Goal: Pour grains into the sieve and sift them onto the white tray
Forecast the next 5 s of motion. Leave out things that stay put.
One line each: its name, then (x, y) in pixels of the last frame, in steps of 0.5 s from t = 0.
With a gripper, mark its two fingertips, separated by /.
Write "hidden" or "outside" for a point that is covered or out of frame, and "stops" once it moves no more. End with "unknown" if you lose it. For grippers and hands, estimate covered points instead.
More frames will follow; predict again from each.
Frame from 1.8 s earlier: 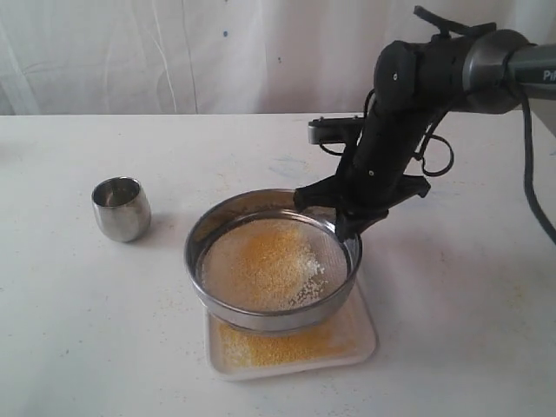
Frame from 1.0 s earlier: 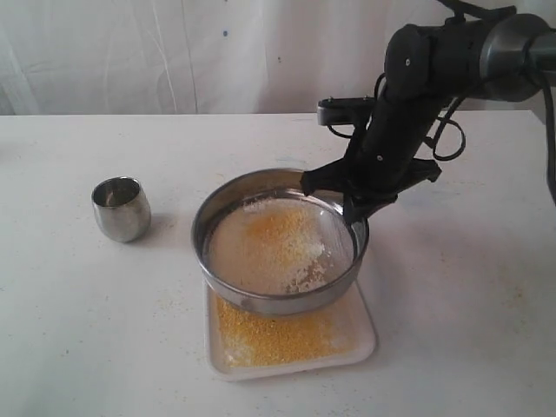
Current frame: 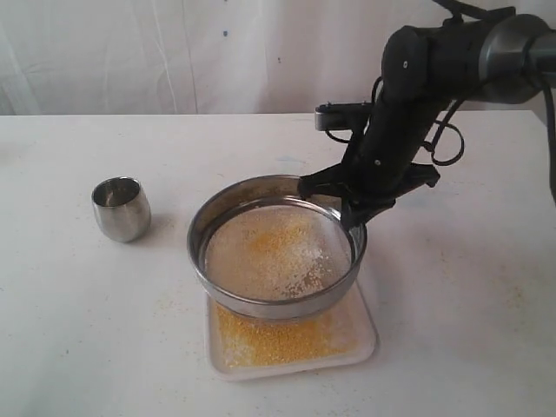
round metal sieve: (277, 248) (280, 246) (284, 245) (290, 248) (292, 256) (282, 248) (274, 230) (273, 235) (274, 250) (276, 264) (270, 242)
robot's right gripper: (346, 224)/(349, 224) (343, 223)/(346, 222) (342, 223)/(345, 223) (364, 229)/(368, 228) (351, 227)/(354, 227) (353, 248)/(356, 248) (337, 210)/(339, 210) (349, 232)/(352, 232) (343, 239)/(346, 239) (340, 235)/(343, 234) (330, 226)/(333, 226)

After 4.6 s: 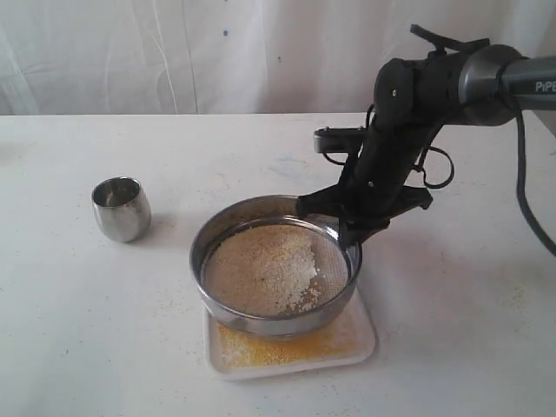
round metal sieve: (276, 267) (268, 235) (278, 268) (256, 238) (248, 234) (254, 259) (256, 260) (250, 277) (261, 279) (265, 265) (259, 249)
robot's right gripper: (342, 245)/(345, 245) (333, 231)/(336, 231) (344, 243)/(347, 242) (317, 223)/(319, 223) (311, 230)/(314, 230) (325, 242)/(328, 242) (322, 245)/(325, 245) (324, 265)/(327, 265) (324, 245)/(327, 244) (354, 263)/(357, 263) (328, 227)/(331, 227)

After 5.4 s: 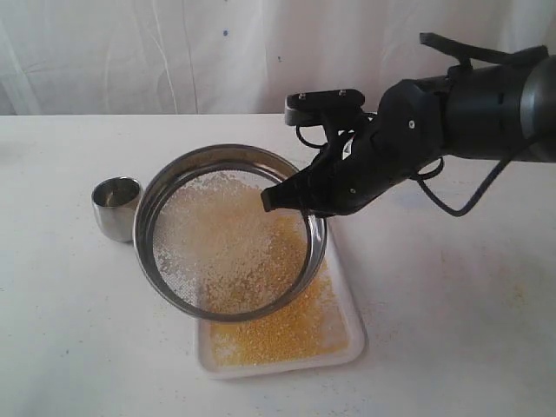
round metal sieve: (230, 233) (231, 219) (233, 206) (243, 217) (255, 233) (267, 250) (263, 259) (260, 268) stops
robot's right gripper: (304, 209)/(307, 208) (302, 176)/(305, 174) (294, 161)/(296, 159) (302, 169)/(305, 167) (347, 181)/(350, 181) (332, 237)/(335, 236) (326, 248)/(337, 247) (331, 241)/(362, 238) (522, 120)/(522, 120) outside outside

